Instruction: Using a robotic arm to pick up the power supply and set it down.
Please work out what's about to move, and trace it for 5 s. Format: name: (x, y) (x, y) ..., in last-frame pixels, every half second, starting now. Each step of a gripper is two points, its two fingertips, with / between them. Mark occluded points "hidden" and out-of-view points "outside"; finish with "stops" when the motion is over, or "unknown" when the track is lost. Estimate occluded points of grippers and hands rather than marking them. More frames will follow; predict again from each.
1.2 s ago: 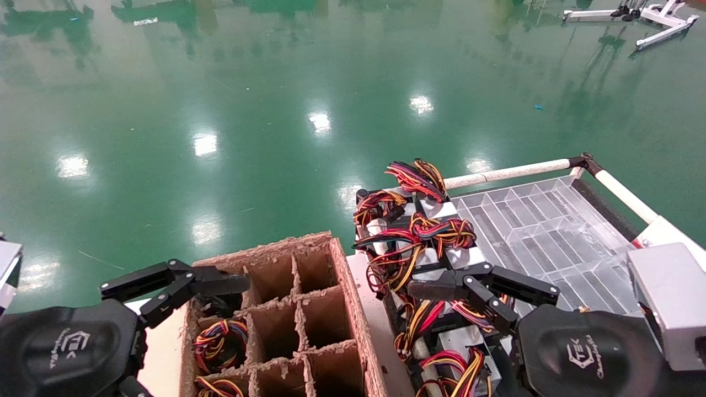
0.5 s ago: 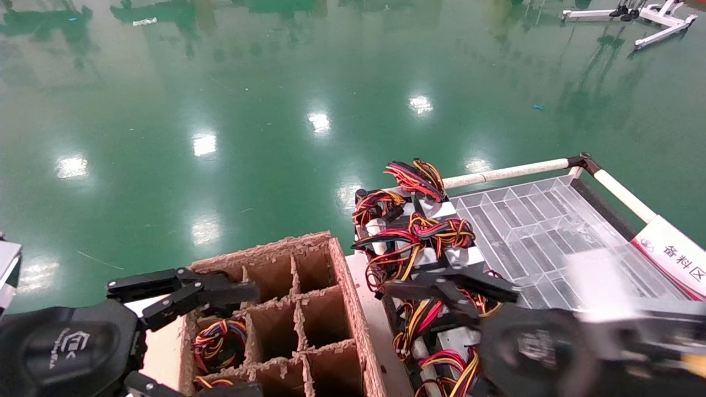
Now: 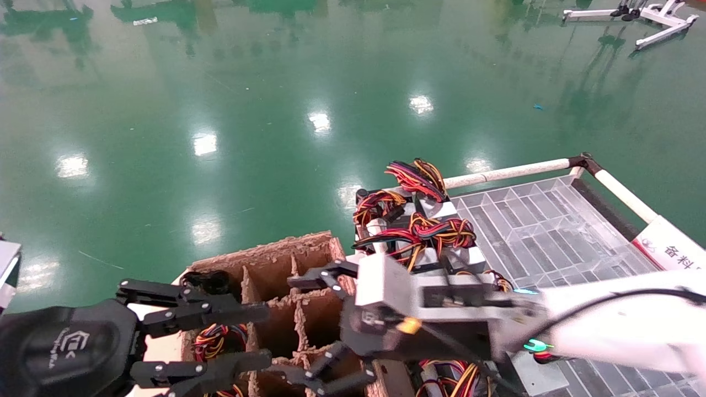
grey power supply with coloured cables: (224, 355) (224, 355) (224, 355) (224, 355) (224, 354) (223, 345) (218, 311) (288, 217) (408, 114) (473, 131) (466, 160)
robot's left gripper: (266, 361)/(265, 305) (270, 339)/(270, 323) (270, 336)/(270, 326) (268, 353)/(267, 311) (258, 381)/(259, 292) outside/(250, 281) stops
robot's right gripper: (289, 366)/(302, 297) (247, 365)/(256, 302) (236, 368)/(242, 309) (227, 365)/(231, 320) (225, 348)/(228, 329) (225, 320)/(226, 315) (208, 255)/(210, 252) (273, 134)/(275, 131) (408, 34)/(410, 32) (471, 54)/(472, 51) (456, 99)/(457, 96)

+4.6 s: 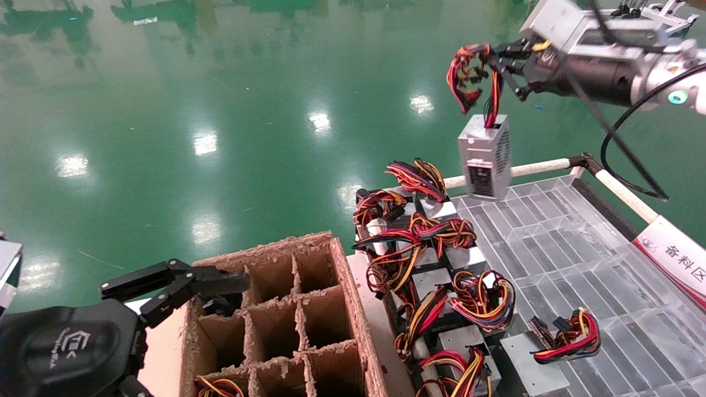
grey power supply with coloured cables: (483, 140) (461, 165) (462, 176) (463, 187) (464, 197) (467, 199) (470, 201) (470, 203) (467, 206) stops
robot's right gripper: (471, 65)/(473, 62) (452, 104)/(453, 101) (447, 128)/(448, 125) (448, 142)/(449, 139) (467, 148)/(469, 146) (481, 144)/(483, 143) (483, 155)/(485, 154) (481, 156)/(487, 152) (478, 137)/(497, 123) (457, 134)/(487, 113) (430, 156)/(460, 128)

